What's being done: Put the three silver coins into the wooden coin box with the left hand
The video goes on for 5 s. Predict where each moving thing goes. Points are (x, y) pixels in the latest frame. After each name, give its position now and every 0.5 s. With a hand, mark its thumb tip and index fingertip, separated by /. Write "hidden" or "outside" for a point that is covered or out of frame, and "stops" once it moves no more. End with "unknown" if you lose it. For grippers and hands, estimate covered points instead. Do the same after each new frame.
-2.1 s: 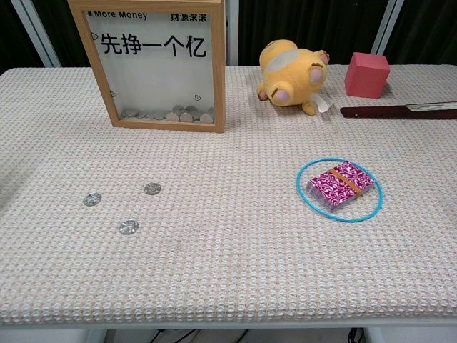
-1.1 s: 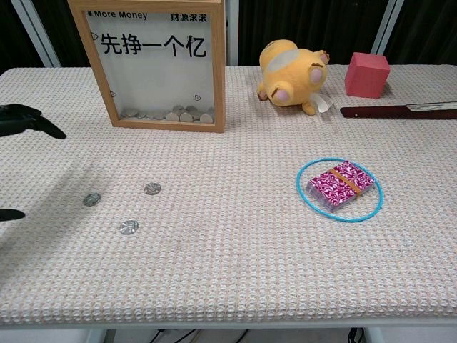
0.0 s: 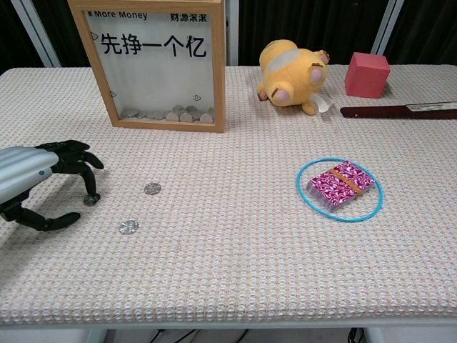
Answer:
silver coin: (92, 199) (92, 199) (93, 199) (93, 198) (91, 198) (90, 197) (88, 184) (71, 85) hidden hidden hidden
left robot hand: (79, 215)/(93, 197) (81, 214)/(95, 199) (85, 210)/(99, 199) (90, 205)/(97, 198) (93, 201)/(93, 193) (93, 199)/(91, 191) (92, 186)/(88, 181) (73, 86)/(66, 79) outside outside outside

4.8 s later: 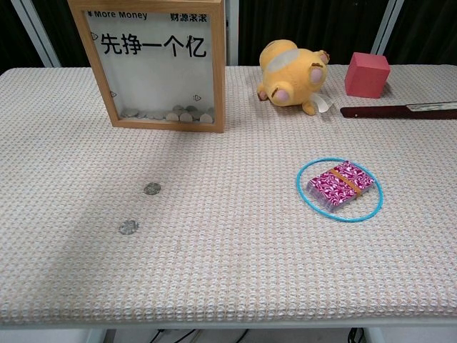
silver coin: hidden hidden hidden hidden hidden (150, 22) (151, 81) (151, 114) stops
left robot hand: outside outside outside outside outside outside outside outside outside (79, 215)/(114, 146) (110, 207)/(137, 155)

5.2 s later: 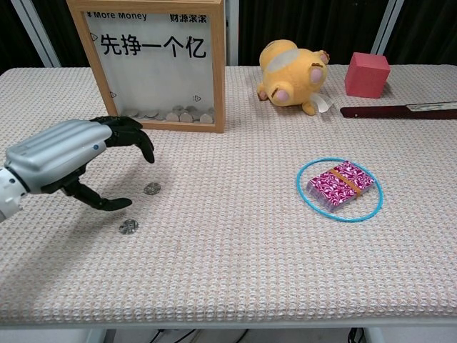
silver coin: (152, 189) (152, 189) (152, 189) (154, 187) (155, 187) (154, 187) (155, 187) (155, 187) (154, 183) (140, 153) hidden
left robot hand: (131, 202)/(152, 161) (140, 207)/(156, 175) (143, 201)/(156, 184) (144, 197)/(158, 186) (150, 190)/(160, 186) (153, 190)/(167, 176) (155, 190)/(163, 176) (156, 190)/(159, 179) (154, 184)/(156, 178) (138, 154)/(139, 150) outside

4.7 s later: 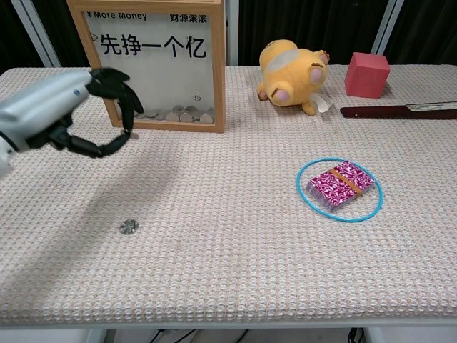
silver coin: (131, 134) hidden hidden hidden hidden hidden hidden hidden (165, 89) (166, 115) (166, 115)
left robot hand: (128, 135)/(129, 131) outside outside outside outside outside outside outside outside outside (16, 185)/(64, 101)

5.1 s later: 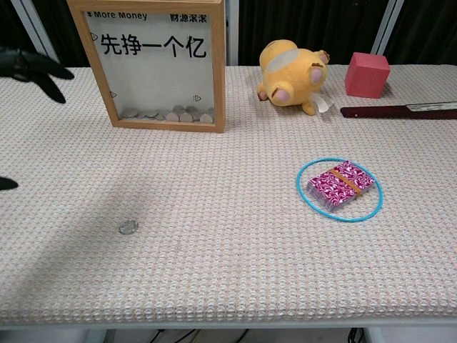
left robot hand: (16, 185)/(64, 101) (65, 242)/(100, 169) (96, 247)/(123, 193) (115, 241)/(132, 209) (118, 240)/(128, 221) (120, 238)/(131, 226) (124, 236)/(137, 227) (125, 234)/(141, 225) (131, 228)/(144, 222) (135, 228)/(151, 213) (135, 228)/(143, 212)

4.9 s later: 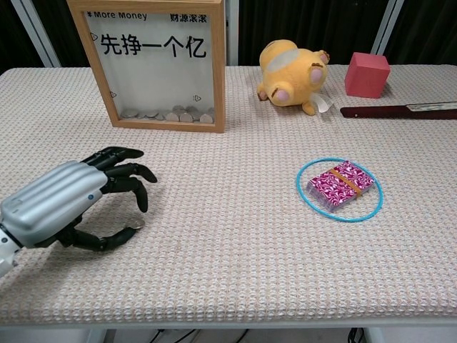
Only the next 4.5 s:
silver coin: (136, 224) (137, 223) (137, 219) (130, 175) hidden hidden hidden hidden hidden (161, 114)
left robot hand: (134, 229)/(144, 211) (137, 227)/(138, 217) (136, 220)/(136, 217) (128, 176)/(129, 171) outside outside outside outside outside outside

